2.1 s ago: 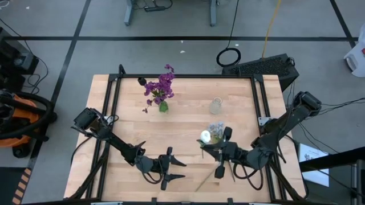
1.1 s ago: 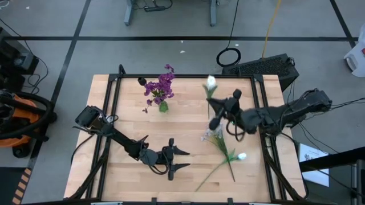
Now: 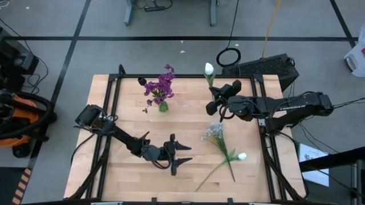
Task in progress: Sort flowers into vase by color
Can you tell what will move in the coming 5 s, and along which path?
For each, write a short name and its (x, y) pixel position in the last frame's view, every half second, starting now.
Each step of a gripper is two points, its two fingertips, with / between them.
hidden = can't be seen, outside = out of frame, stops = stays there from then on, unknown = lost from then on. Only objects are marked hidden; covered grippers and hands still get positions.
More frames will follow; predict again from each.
white tulip: (210, 80) (212, 74) (212, 71) (209, 71) (208, 71) (208, 73) (208, 75) (209, 78) (210, 80) (211, 82) (212, 84)
robot's left gripper: (191, 149)/(192, 159) (191, 147)/(192, 157) (190, 142)/(192, 151) (190, 142)/(191, 151) (190, 144)/(191, 153) (190, 145)/(190, 154) stops
robot's right gripper: (210, 87)/(210, 87) (211, 83)/(211, 83) (213, 78)/(213, 77) (211, 77)/(211, 77) (210, 78)/(210, 78) (211, 81)/(211, 81) (210, 84)/(210, 84) (211, 86)/(212, 86) (213, 89)/(213, 89) (213, 89)/(214, 89) (211, 92)/(215, 90)

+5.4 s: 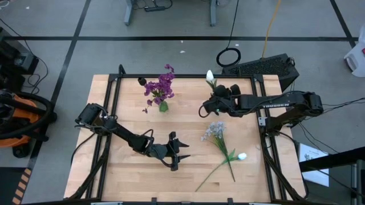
pale blue flower bunch: (219, 143) (219, 143) (219, 143) (219, 143) (219, 143) (219, 143) (219, 142) (216, 141) (212, 135) (208, 126) (202, 121)
robot's left gripper: (189, 146)/(190, 155) (189, 146)/(190, 155) (189, 146)/(190, 155) (189, 146)/(190, 155) (189, 147)/(190, 155) (189, 147)/(190, 155) (189, 147)/(190, 155) (189, 147)/(190, 155) (189, 147)/(190, 155) (192, 144)/(194, 153) (199, 137)/(200, 147)
robot's right gripper: (211, 94)/(217, 90) (217, 101)/(224, 96) (222, 125)/(228, 120) (222, 147)/(229, 141) (220, 151)/(228, 143) (219, 154)/(226, 145) (220, 149)/(225, 144) (220, 143)/(220, 143) (217, 141)/(218, 141) (210, 135)/(211, 135) (207, 128)/(207, 127)

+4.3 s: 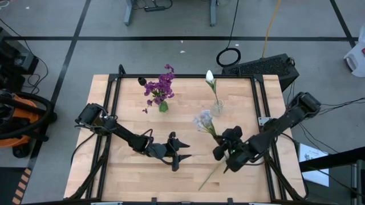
pale blue flower bunch: (210, 130) (205, 121) (198, 122) (192, 124) (187, 126) (191, 130) (199, 137) (203, 141) (203, 140) (205, 138) (212, 130)
robot's left gripper: (190, 147)/(191, 155) (196, 138)/(197, 147) (202, 138)/(203, 149) (201, 136)/(203, 149) (202, 141)/(203, 147) (202, 143)/(202, 143) (199, 146)/(199, 146) (198, 149)/(198, 150) stops
robot's right gripper: (214, 137)/(215, 136) (208, 131)/(208, 131) (201, 129)/(201, 129) (195, 130)/(195, 130) (193, 131)/(193, 130) (195, 137)/(196, 134) (203, 145)/(207, 137) (203, 151)/(207, 139) (198, 150)/(201, 138) (198, 145)/(200, 139) (199, 140)/(200, 139)

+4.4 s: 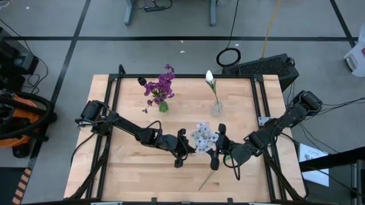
pale blue flower bunch: (204, 140) (211, 131) (217, 123) (225, 113) (240, 94) (244, 84) (241, 82) (236, 82) (231, 83) (227, 83) (225, 85)
robot's left gripper: (195, 151)/(195, 152) (196, 150)/(196, 152) (197, 149)/(196, 157) (194, 149)/(193, 159) (196, 144)/(196, 154) (199, 140)/(199, 150) stops
robot's right gripper: (198, 146)/(200, 139) (199, 141)/(199, 140) (206, 134)/(206, 133) (220, 117)/(220, 116) (237, 94)/(238, 94) (236, 90)/(237, 90) (236, 87)/(236, 86) (231, 86)/(231, 86) (227, 87)/(227, 87) (224, 88)/(224, 88) (221, 90)/(221, 90)

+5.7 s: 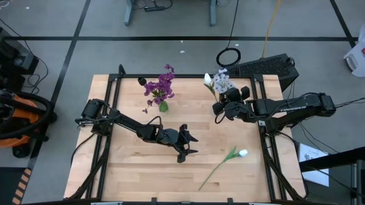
robot's left gripper: (198, 141)/(198, 151) (198, 141)/(198, 151) (198, 142)/(197, 152) (198, 142)/(197, 152) (198, 142)/(197, 152) (198, 144)/(197, 155) (196, 161)/(195, 172) (211, 181)/(211, 194) (211, 172)/(213, 184) (212, 167)/(214, 178) (211, 167)/(213, 174)
robot's right gripper: (220, 92)/(222, 91) (218, 95)/(222, 92) (218, 98)/(224, 94) (220, 102)/(227, 97) (224, 113)/(230, 108) (222, 131)/(228, 124) (214, 148)/(219, 141) (213, 163)/(217, 155) stops

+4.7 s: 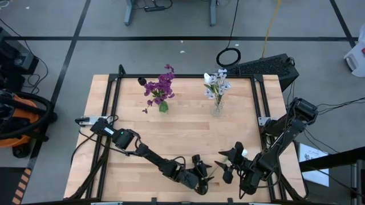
white tulip: (225, 162) (227, 163) (229, 163) (230, 164) (230, 164) (226, 162) (220, 158) (213, 154) (202, 141) (204, 139) (219, 153)
robot's left gripper: (212, 167)/(214, 177) (212, 165)/(213, 169) (214, 167)/(214, 168) (212, 165)/(213, 170) (211, 163)/(213, 170) (212, 165)/(212, 166) (210, 166)/(210, 166) (196, 163)/(196, 164) (174, 153)/(175, 154) (178, 152)/(178, 152) (187, 144)/(187, 145)
robot's right gripper: (215, 161)/(218, 153) (215, 161)/(218, 153) (215, 161)/(218, 153) (215, 161)/(218, 153) (215, 161)/(218, 153) (215, 161)/(218, 153) (214, 162)/(217, 154) (214, 163)/(217, 155) (213, 163)/(216, 155) (206, 165)/(209, 157) (204, 166)/(206, 156)

